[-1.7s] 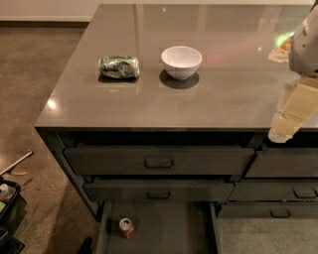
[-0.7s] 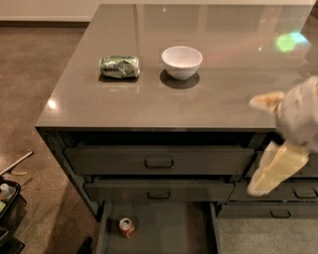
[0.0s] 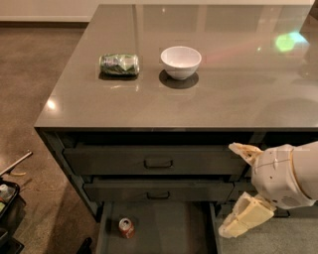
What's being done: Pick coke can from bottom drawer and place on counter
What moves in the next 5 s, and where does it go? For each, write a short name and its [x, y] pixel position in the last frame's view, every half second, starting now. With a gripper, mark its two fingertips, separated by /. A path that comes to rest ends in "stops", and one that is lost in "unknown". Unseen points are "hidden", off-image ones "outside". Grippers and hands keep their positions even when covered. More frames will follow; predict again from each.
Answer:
robot gripper: [223, 234]/[231, 146] [215, 234]/[226, 151] [180, 243]/[191, 168] [142, 252]/[153, 189] [135, 252]/[144, 201] [134, 252]/[147, 201] [134, 252]/[150, 201] [133, 252]/[151, 203] [131, 252]/[150, 206] [126, 252]/[142, 212] [120, 252]/[134, 218]

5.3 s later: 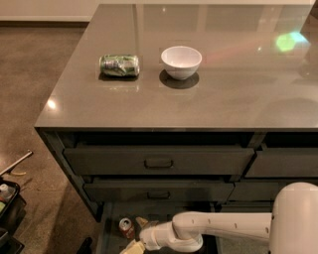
robot gripper: [122, 252]/[137, 218] [118, 248]/[138, 212] [116, 246]/[138, 209] [115, 248]/[136, 209] [114, 248]/[135, 209] [113, 248]/[134, 209] [113, 249]/[134, 210] [112, 248]/[133, 210] [113, 242]/[129, 214] [115, 235]/[125, 217] [116, 235]/[125, 218]

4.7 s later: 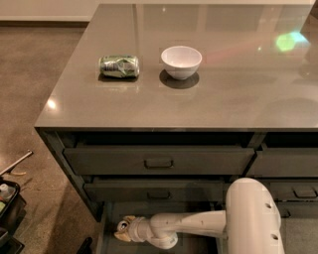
red coke can: [125, 230] [126, 230] [138, 231] [156, 232] [175, 232] [171, 234] [159, 239] [140, 249] [136, 252] [141, 252] [145, 252]
robot gripper: [115, 235]/[125, 218] [116, 235]/[125, 218] [128, 235]/[137, 218] [146, 235]/[155, 218] [165, 234]/[174, 216] [161, 237]/[169, 218] [147, 243]/[156, 224] [127, 252]/[137, 235] [124, 252]/[133, 242] [129, 252]/[138, 243] [132, 252]/[142, 243]

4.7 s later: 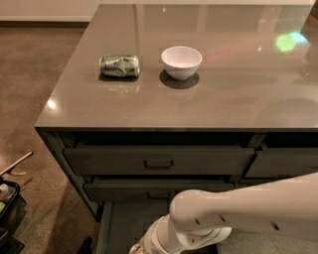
red coke can: [143, 252] [146, 252] [150, 252] [153, 247] [153, 230] [159, 216] [160, 212] [164, 199] [165, 165] [166, 132] [170, 118]
robot gripper: [131, 252]/[140, 244] [132, 252]/[143, 242] [133, 252]/[146, 241] [132, 250]/[146, 233] [127, 233]/[141, 214] [130, 219]/[142, 200] [132, 215]/[143, 196] [134, 202]/[144, 183] [133, 171]/[143, 152] [133, 140]/[144, 119] [139, 126]/[151, 104]

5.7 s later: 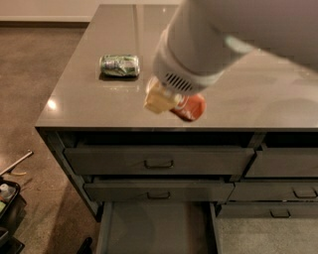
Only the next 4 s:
red coke can: [176, 99] [184, 83] [192, 80] [198, 79] [201, 80] [205, 81] [206, 82] [178, 90] [151, 98]
robot gripper: [147, 106]/[159, 84] [159, 90]/[170, 68] [169, 86]/[180, 65] [177, 85]/[187, 64] [180, 85]/[190, 65] [183, 86]/[193, 66] [184, 86]/[194, 66] [182, 93]/[199, 57] [179, 101]/[205, 49]

